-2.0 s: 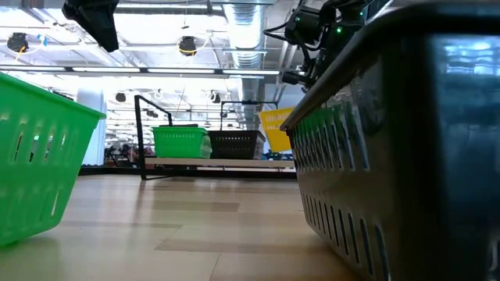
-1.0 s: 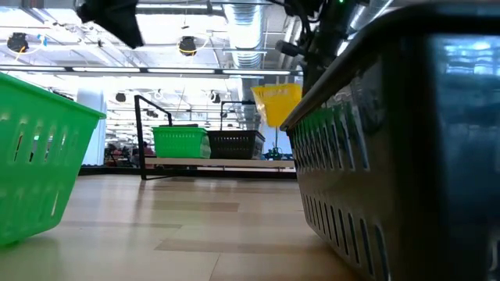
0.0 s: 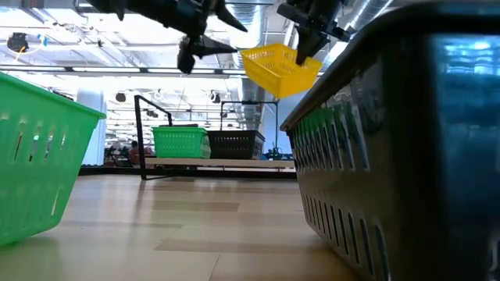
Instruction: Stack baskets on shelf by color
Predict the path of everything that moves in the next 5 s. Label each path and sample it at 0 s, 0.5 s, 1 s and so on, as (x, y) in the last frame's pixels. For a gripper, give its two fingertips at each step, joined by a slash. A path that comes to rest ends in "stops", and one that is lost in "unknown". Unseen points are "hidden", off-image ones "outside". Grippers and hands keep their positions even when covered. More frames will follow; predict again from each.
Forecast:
yellow slotted plastic basket: (280, 69) (280, 60) (280, 52) (267, 62) (277, 74) (313, 69) (305, 82) (302, 96) (298, 105) (295, 115) (290, 123)
robot's left gripper: (239, 50)/(247, 33) (247, 73)/(256, 59) (255, 62)/(255, 62) (255, 64)/(255, 64) (250, 50)/(250, 50) (289, 77)/(289, 77) (281, 81)/(281, 81) (280, 95)/(280, 95) (281, 117)/(281, 117) (272, 120)/(272, 120) (274, 118)/(274, 118)
robot's right gripper: (297, 68)/(297, 69) (289, 61)/(289, 61) (307, 51)/(309, 52) outside outside outside outside stops

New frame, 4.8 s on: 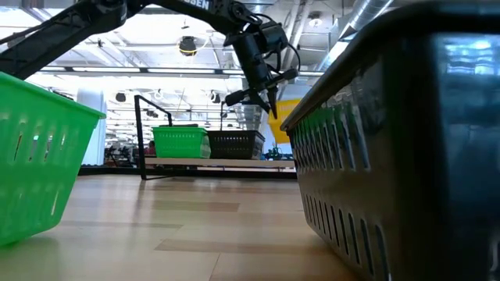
yellow slotted plastic basket: (292, 120) (287, 127) (287, 137) (283, 145) (284, 145) (288, 146) stops
robot's left gripper: (275, 118)/(275, 118) (274, 124)/(274, 124) (276, 133)/(276, 133) (276, 141)/(276, 141) (275, 140)/(275, 140) (277, 139)/(281, 137) (277, 126)/(282, 124) (250, 65)/(250, 64) outside outside (138, 0)/(138, 0)
robot's right gripper: outside outside outside outside outside outside outside (441, 25)/(442, 26) (383, 49)/(383, 49) (309, 61)/(309, 61) (268, 82)/(268, 82)

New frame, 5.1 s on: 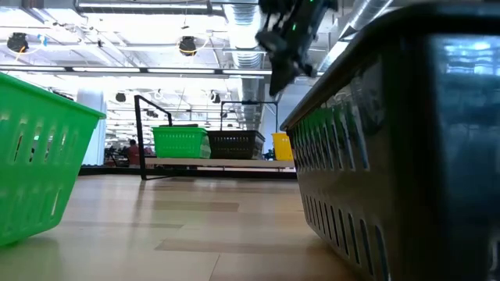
robot's left gripper: (138, 0)/(138, 0) outside outside outside outside outside outside outside (362, 49)/(362, 49) (233, 32)/(233, 32) (139, 25)/(139, 25)
robot's right gripper: (269, 98)/(269, 98) (280, 125)/(280, 125) (283, 132)/(283, 132) (274, 137)/(274, 137) (270, 135)/(270, 135) (261, 113)/(261, 113) (326, 23)/(326, 23) outside outside (442, 15)/(442, 15) (441, 67)/(442, 68)

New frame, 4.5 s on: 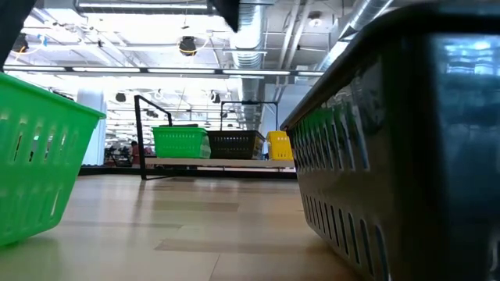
yellow slotted plastic basket: hidden hidden hidden hidden hidden hidden hidden hidden (276, 159) (273, 162) (268, 167)
robot's left gripper: (233, 32)/(233, 32) (139, 25)/(139, 25) (117, 73)/(117, 73) (129, 69)/(129, 69) (130, 68)/(130, 68) (130, 68)/(130, 68) (130, 68)/(130, 68) (130, 68)/(130, 68) (129, 68)/(129, 68) (128, 69)/(128, 69) (141, 63)/(141, 63)
robot's right gripper: (442, 15)/(442, 15) (441, 67)/(442, 68) (408, 100)/(410, 100) (404, 144)/(405, 144) (433, 170)/(433, 169) (429, 179)/(429, 179) (384, 166)/(384, 166) (311, 140)/(312, 140) (312, 163)/(312, 163) (299, 141)/(301, 146) (346, 91)/(346, 95)

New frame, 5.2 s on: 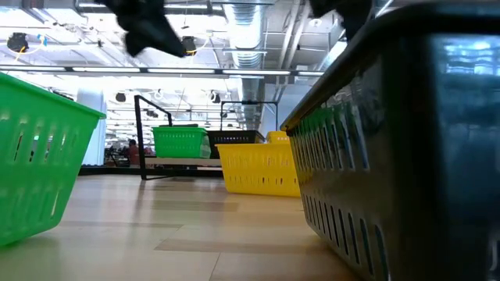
yellow slotted plastic basket: (266, 169) (266, 169) (266, 169) (266, 169) (266, 169) (266, 169) (266, 169) (266, 169) (266, 169) (315, 72) (307, 69)
robot's left gripper: (184, 55)/(184, 55) (269, 70)/(270, 68) (289, 115)/(287, 114) (281, 139)/(280, 140) (281, 140)/(279, 141) (275, 150)/(272, 150) (270, 158)/(267, 157) (275, 178)/(273, 178) (288, 175)/(288, 175) (325, 84)/(325, 84) (289, 51)/(289, 51)
robot's right gripper: (352, 60)/(355, 65) outside outside outside outside outside outside outside outside outside outside

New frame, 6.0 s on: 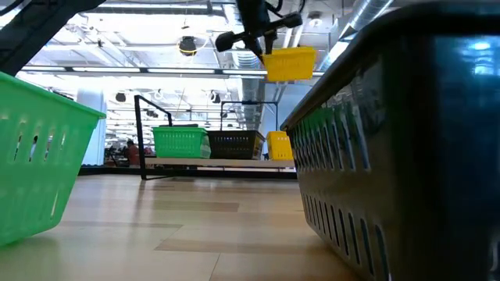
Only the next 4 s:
yellow slotted plastic basket: (290, 64) (299, 98) (299, 112) (298, 117) (298, 118) (295, 119) (289, 119) (290, 121) (285, 131)
robot's left gripper: (269, 69)/(269, 69) (276, 100)/(276, 100) (276, 112)/(276, 112) (279, 129)/(279, 129) (277, 127)/(277, 127) (270, 128)/(270, 128) (267, 127)/(267, 127) (268, 128)/(268, 128) (264, 128)/(271, 127)

